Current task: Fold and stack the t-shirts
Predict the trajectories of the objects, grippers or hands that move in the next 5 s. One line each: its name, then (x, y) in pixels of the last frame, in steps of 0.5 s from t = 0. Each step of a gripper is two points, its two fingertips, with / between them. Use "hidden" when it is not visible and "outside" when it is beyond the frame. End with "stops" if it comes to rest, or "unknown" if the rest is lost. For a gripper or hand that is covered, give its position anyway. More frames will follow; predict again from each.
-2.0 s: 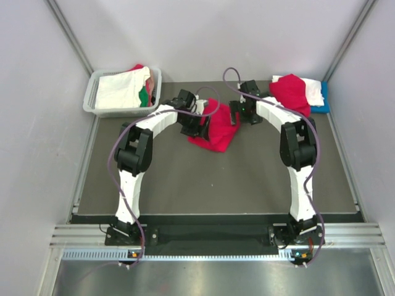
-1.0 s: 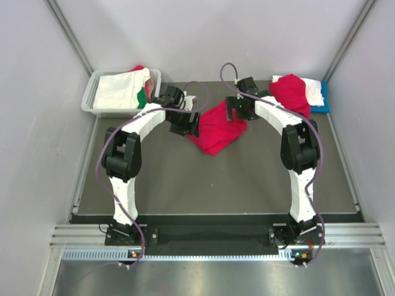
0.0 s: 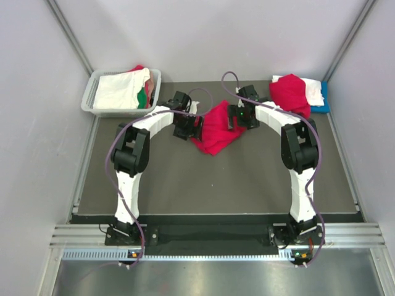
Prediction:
red folded t-shirt: (218, 127) (217, 127) (217, 127) (217, 127) (217, 127) (217, 127) (216, 126) (217, 125) (225, 117) (238, 112) (250, 112)
robot's left gripper: (187, 139)/(201, 141) (189, 136)/(198, 138) (194, 137)/(195, 137) (182, 130)/(198, 131) (184, 130)/(198, 132) (185, 130)/(198, 132) (194, 131)/(195, 131) (195, 130)/(195, 130) (201, 106)/(201, 106) (217, 113)/(217, 113) (182, 113)/(198, 115)
robot's right gripper: (230, 129)/(247, 128) (229, 130)/(246, 129) (229, 130)/(244, 130) (229, 130)/(245, 129) (230, 130)/(245, 129) (230, 130)/(244, 130) (233, 130)/(239, 130) (236, 130)/(236, 130) (246, 112)/(246, 112) (266, 107)/(266, 107) (271, 98)/(271, 98)

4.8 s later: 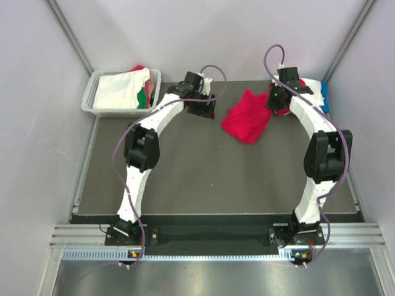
red folded t-shirt: (248, 116) (254, 104) (256, 100) (273, 91) (291, 82) (301, 84) (297, 95) stops
robot's left gripper: (201, 114)/(213, 118) (170, 115)/(186, 115) (169, 129)/(185, 129) (168, 140)/(184, 140) (169, 141)/(184, 141) (169, 144)/(184, 144) (170, 145)/(185, 144) (167, 142)/(182, 143) (161, 138)/(176, 139) (154, 138)/(169, 138) (145, 140)/(159, 139)
robot's right gripper: (268, 107)/(268, 107) (267, 90)/(268, 90) (269, 86)/(270, 86) (311, 69)/(312, 69) (314, 72)/(314, 72) (330, 74)/(330, 74) (309, 100)/(312, 102) (307, 93)/(327, 100) (289, 71)/(313, 76) (282, 89)/(303, 94) (299, 82)/(318, 90)

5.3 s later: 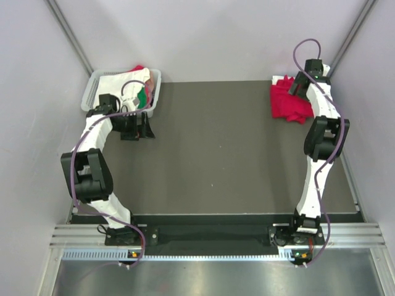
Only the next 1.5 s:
robot's left gripper: (140, 139)/(155, 137) (141, 139)/(156, 137) (137, 135)/(153, 134) (124, 131)/(140, 128)
robot's right gripper: (293, 96)/(312, 104) (292, 97)/(310, 104) (288, 75)/(310, 80) (241, 96)/(263, 95)

